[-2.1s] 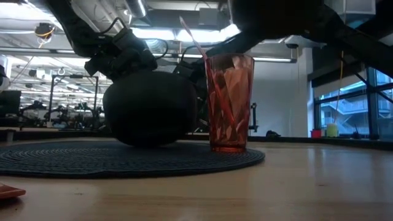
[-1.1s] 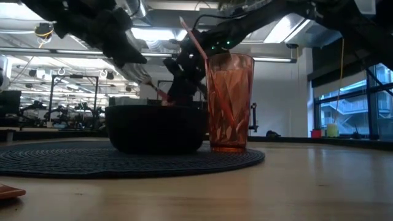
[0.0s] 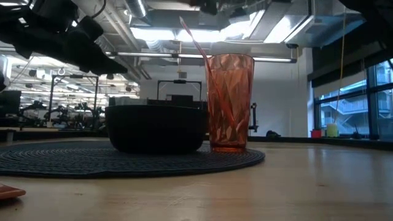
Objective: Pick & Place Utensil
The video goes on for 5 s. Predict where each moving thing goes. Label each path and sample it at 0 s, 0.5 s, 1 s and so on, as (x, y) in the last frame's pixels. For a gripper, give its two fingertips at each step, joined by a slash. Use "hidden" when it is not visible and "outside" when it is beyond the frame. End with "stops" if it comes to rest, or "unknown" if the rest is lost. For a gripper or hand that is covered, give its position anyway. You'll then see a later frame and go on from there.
red-handled fork: hidden hidden hidden hidden hidden (152, 21) (163, 49) (179, 79) (184, 82) (190, 91) (185, 87)
pink straw: (210, 75) (210, 75) (210, 75) (210, 75) (210, 75) (210, 75) (210, 75) (210, 75) (214, 76) (218, 78) (217, 78)
robot's left gripper: (127, 69)/(127, 69) (125, 77)/(125, 77) (125, 73)/(125, 73) (125, 74)/(125, 74) (126, 73)/(126, 73) (129, 66)/(129, 66) (128, 66)/(128, 66) (128, 65)/(128, 65) stops
robot's right gripper: (195, 2)/(195, 1) outside outside outside outside outside (181, 33)/(185, 37) (180, 60)/(184, 63) (184, 61)/(189, 65) (188, 72)/(195, 77) (184, 65)/(191, 71)

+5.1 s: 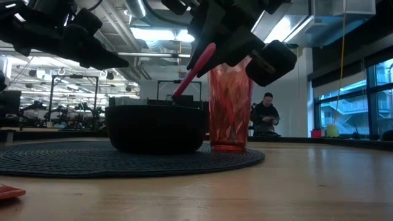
red-handled fork: (184, 86) (175, 97) (175, 105) stops
robot's left gripper: (128, 63)/(128, 63) (128, 63)/(128, 63) (128, 63)/(128, 63) (128, 65)/(128, 65) (129, 45)/(128, 45) (129, 27)/(129, 27) (128, 31)/(128, 31) (128, 37)/(128, 37) (128, 40)/(128, 40) (128, 45)/(128, 45) (127, 49)/(127, 49)
robot's right gripper: (183, 64)/(189, 70) (175, 59)/(190, 72) (169, 21)/(185, 37) outside outside outside outside outside (300, 29)/(300, 29) (299, 33)/(298, 34) (299, 34)/(298, 35)

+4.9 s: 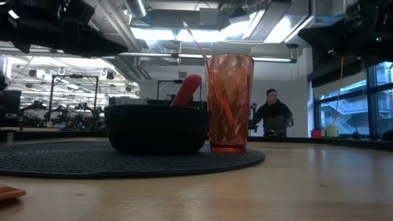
robot's left gripper: (127, 48)/(127, 48) (126, 54)/(126, 54) (126, 59)/(126, 59) (121, 61)/(120, 61) (121, 31)/(121, 31) (120, 12)/(120, 12) (133, 37)/(133, 37) (143, 15)/(138, 11) (127, 7)/outside (84, 6)/outside (29, 32)/outside

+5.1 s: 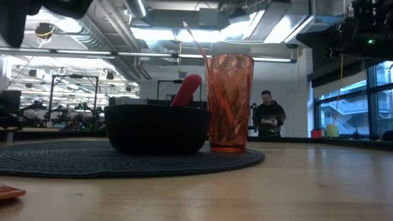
black bowl: (157, 130) (157, 130) (157, 130) (157, 130) (150, 130) stops
red-handled fork: (176, 107) (176, 107) (176, 107) (176, 107) (170, 105) stops
round dark placemat: (123, 158) (123, 158) (123, 158) (122, 159) (116, 161) stops
robot's left gripper: (16, 37)/outside outside (9, 142)/outside outside outside outside outside outside outside (39, 133)/outside (20, 136)/outside

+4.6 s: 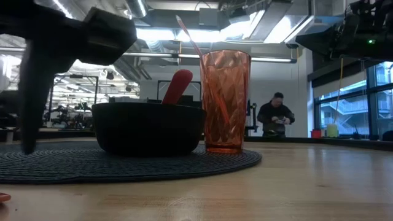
robot's left gripper: (27, 143)/outside (10, 141)/outside outside outside outside outside outside outside outside outside outside

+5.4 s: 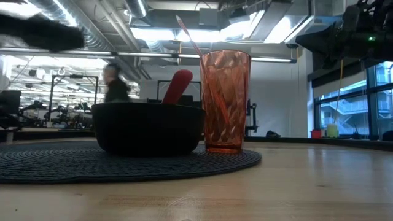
robot's left gripper: outside outside (28, 51)/(28, 51) (45, 10)/(45, 10) outside outside outside outside (55, 24)/(54, 24) outside outside

